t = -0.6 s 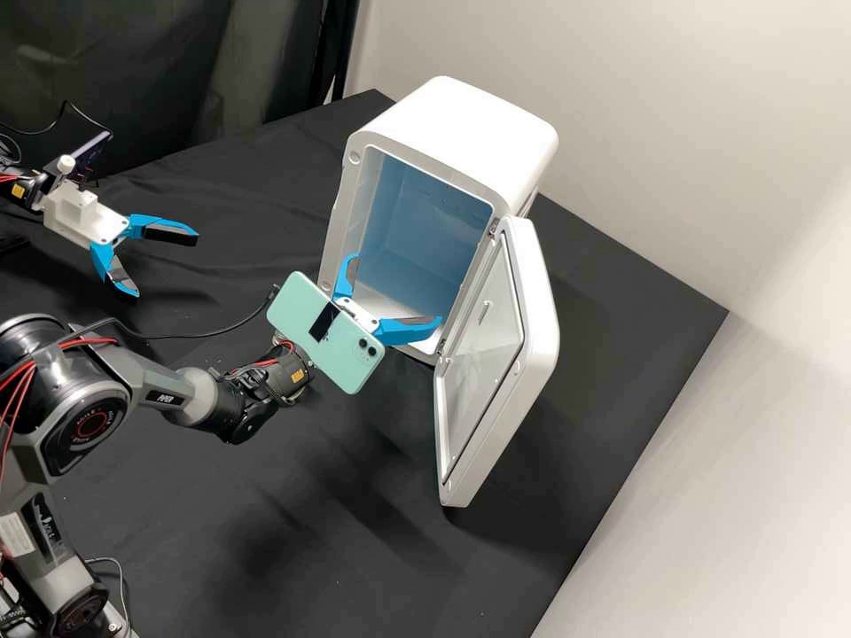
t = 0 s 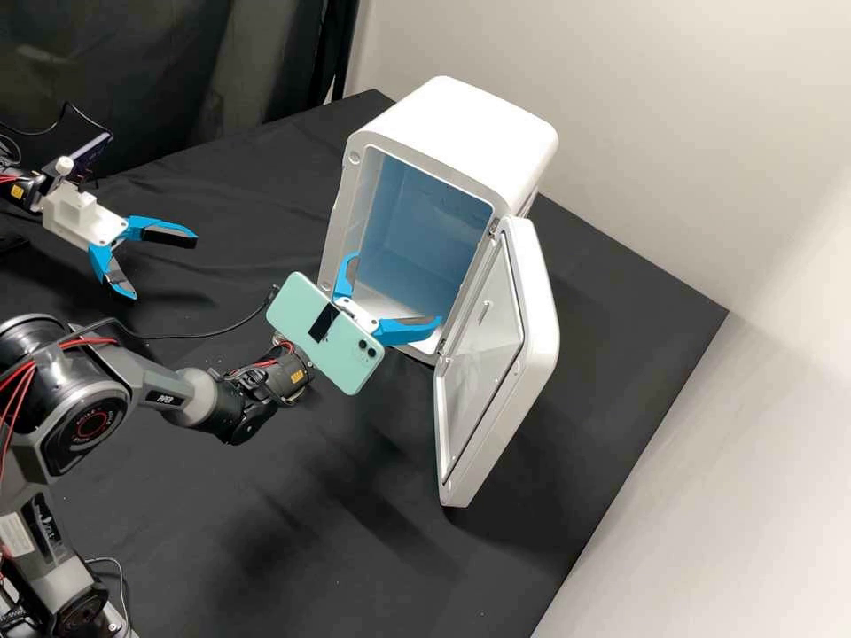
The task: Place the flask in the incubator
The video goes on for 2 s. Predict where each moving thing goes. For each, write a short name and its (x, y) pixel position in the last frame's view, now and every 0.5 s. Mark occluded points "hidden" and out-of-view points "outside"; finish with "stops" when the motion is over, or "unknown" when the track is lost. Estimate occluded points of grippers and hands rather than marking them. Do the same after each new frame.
robot's right gripper: (399, 318) (370, 357) (324, 367) (267, 368) (252, 366)

